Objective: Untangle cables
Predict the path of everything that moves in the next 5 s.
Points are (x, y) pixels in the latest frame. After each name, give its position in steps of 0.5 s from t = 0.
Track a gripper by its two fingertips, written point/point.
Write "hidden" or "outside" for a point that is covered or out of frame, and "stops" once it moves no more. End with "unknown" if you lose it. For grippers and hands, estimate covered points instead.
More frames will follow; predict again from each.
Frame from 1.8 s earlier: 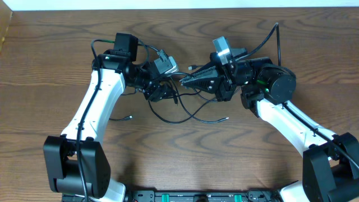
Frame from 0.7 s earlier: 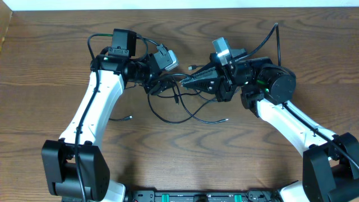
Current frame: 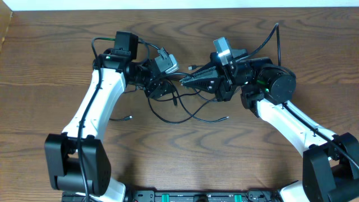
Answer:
short black cable: (179, 94) (170, 87) (161, 80) (156, 75) (161, 68) (161, 66) (173, 63) (175, 71) (184, 71) (196, 70) (247, 70)
robot's left gripper: (170, 77)/(176, 90) (174, 85)/(175, 86) (157, 66)/(157, 66) (128, 63)/(129, 62) (113, 65)/(114, 64) (112, 69)/(113, 68) (111, 69)/(111, 68) (101, 87)/(101, 86) (109, 84)/(110, 83) (110, 92)/(121, 74) (108, 95)/(125, 80)
robot's right gripper: (185, 84)/(185, 84) (185, 83)/(185, 83) (185, 84)/(185, 84) (183, 82)/(183, 82) (203, 59)/(203, 59) (210, 61)/(210, 61) (227, 59)/(227, 59) (224, 63)/(224, 63) (224, 55)/(224, 55) (236, 38)/(236, 38) (316, 15)/(316, 15)

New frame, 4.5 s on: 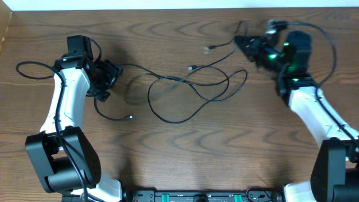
short black cable: (196, 70) (247, 70) (297, 70) (301, 64) (300, 63) (297, 57) (290, 55) (280, 54) stops
robot's right gripper: (236, 38)/(236, 38) (316, 15)/(316, 15) outside outside outside outside outside outside (348, 78)/(340, 95) (344, 81)/(343, 99) (317, 71)/(339, 76)

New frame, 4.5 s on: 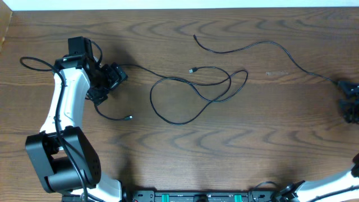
short black cable: (279, 54) (279, 54) (279, 54) (279, 54) (279, 54) (282, 48) (302, 46) (327, 45) (347, 44) (352, 41) (357, 35)
robot's right gripper: (344, 81)/(343, 99) (317, 71)/(339, 76) (286, 63)/(313, 56) (279, 65)/(303, 58) (275, 63)/(293, 57) (285, 57)/(285, 57) (334, 43)/(334, 43) outside outside outside outside

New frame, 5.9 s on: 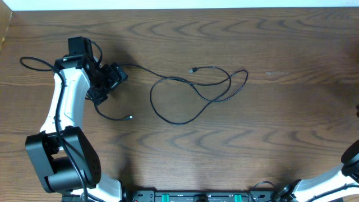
short black cable: hidden hidden (349, 73) (349, 72) (348, 71) (348, 71) (348, 71) (348, 71) (346, 57) (345, 44) (343, 36)
robot's right gripper: outside outside (349, 55)/outside (324, 73)/(348, 86) (325, 96)/(351, 111) (327, 111)/(354, 126) (339, 117)/outside (344, 108)/outside (350, 93)/outside (346, 73)/outside (337, 62)/(358, 76)

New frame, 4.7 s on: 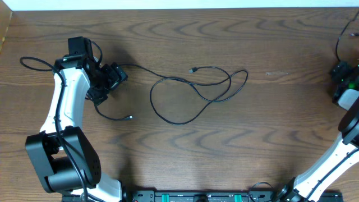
robot's right gripper: (340, 65)/outside (337, 62)/(358, 76) (337, 60)/outside (333, 61)/(357, 72) (331, 70)/outside (344, 105)/outside outside outside outside outside outside

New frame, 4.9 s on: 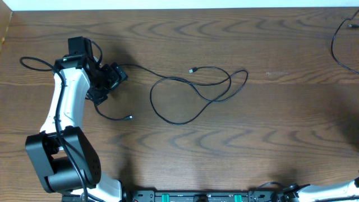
long black cable: (183, 90) (183, 90) (183, 90) (183, 90) (183, 90) (183, 90) (183, 90) (179, 91) (173, 90) stops
robot's right gripper: outside outside outside outside (347, 74)/outside (277, 70)/(293, 76) (229, 77)/(245, 77) (209, 83)/(225, 81) (210, 87)/(219, 86) (213, 88)/(222, 87) (213, 87)/(222, 87)

